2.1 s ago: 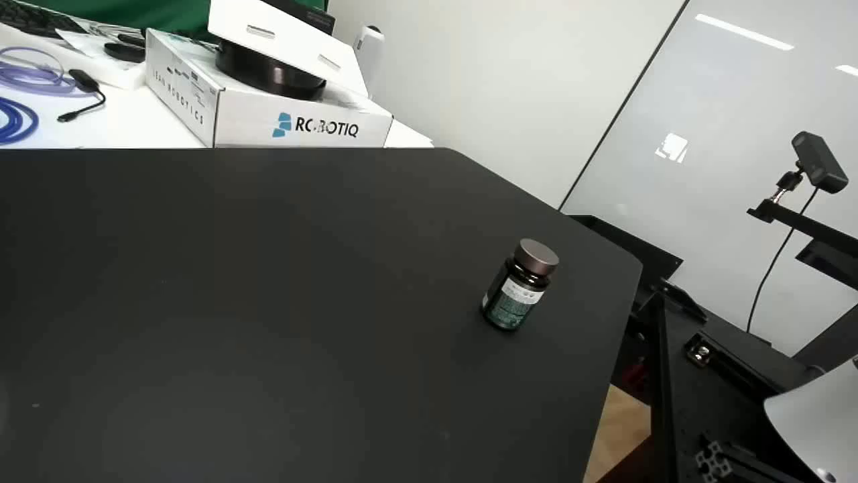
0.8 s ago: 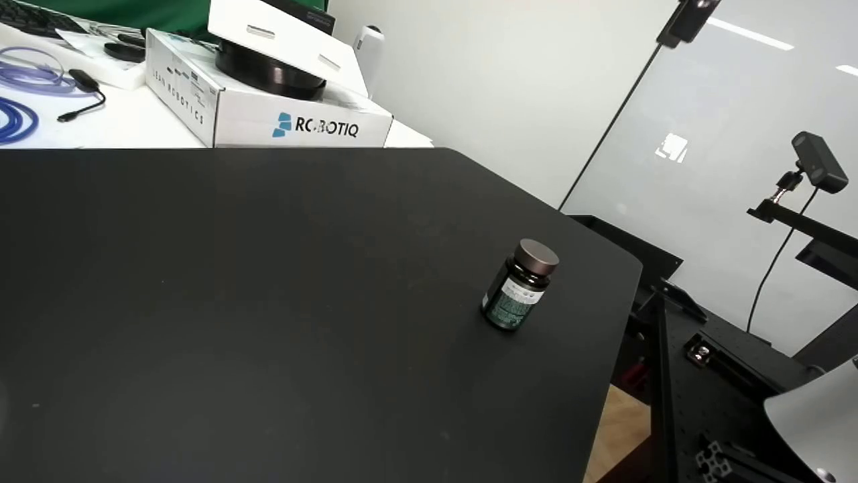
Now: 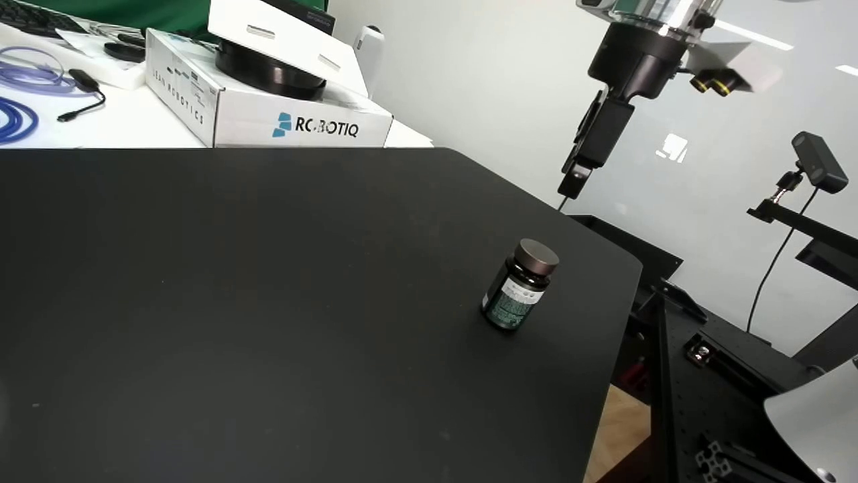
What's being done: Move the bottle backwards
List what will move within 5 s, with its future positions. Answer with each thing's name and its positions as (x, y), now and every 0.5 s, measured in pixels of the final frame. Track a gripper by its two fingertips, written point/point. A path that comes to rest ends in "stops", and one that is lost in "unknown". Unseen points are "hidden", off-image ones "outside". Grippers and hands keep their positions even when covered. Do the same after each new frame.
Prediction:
dark bottle with green label: (519, 286) (519, 286) (519, 286) (519, 286) (518, 284) (518, 283) (524, 272) (540, 241) (555, 212) (556, 195) (551, 193)
gripper: (567, 173)/(566, 193) (567, 171)/(565, 191) (571, 204)/(572, 229) (555, 229)/(556, 257) (535, 240)/(536, 268) (525, 249)/(524, 268) (530, 242)/(529, 260) (547, 204)/(547, 220) (562, 172)/(566, 188) (557, 144)/(564, 161) (555, 148)/(566, 167)

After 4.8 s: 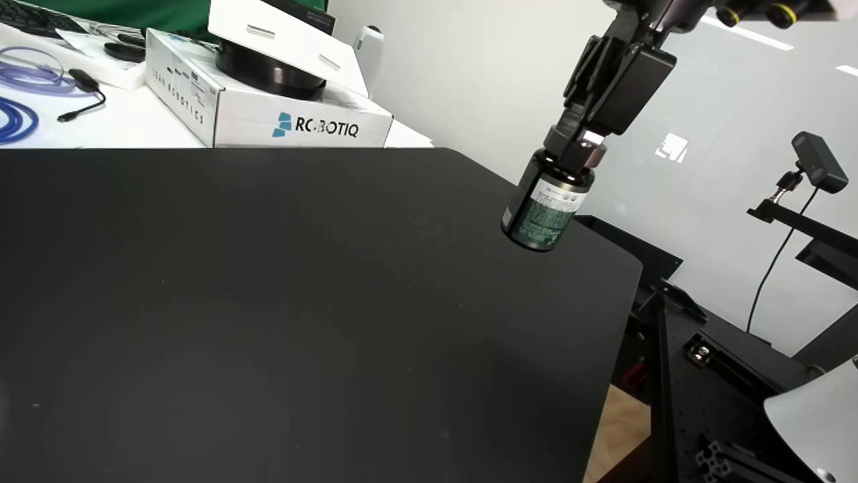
dark bottle with green label: (551, 192) (535, 178) (487, 133) (441, 101) (399, 96) (362, 94) (340, 106) (315, 121) (259, 167) (235, 195) (233, 209)
gripper: (556, 147)/(566, 166) (555, 148)/(565, 167) (533, 128)/(541, 146) (428, 43)/(425, 52) (372, 49)/(366, 62) (373, 47)/(367, 59) (369, 54)/(362, 67) (322, 81)/(314, 99) (258, 127)/(246, 148) (239, 156)/(228, 179) (237, 165)/(225, 190)

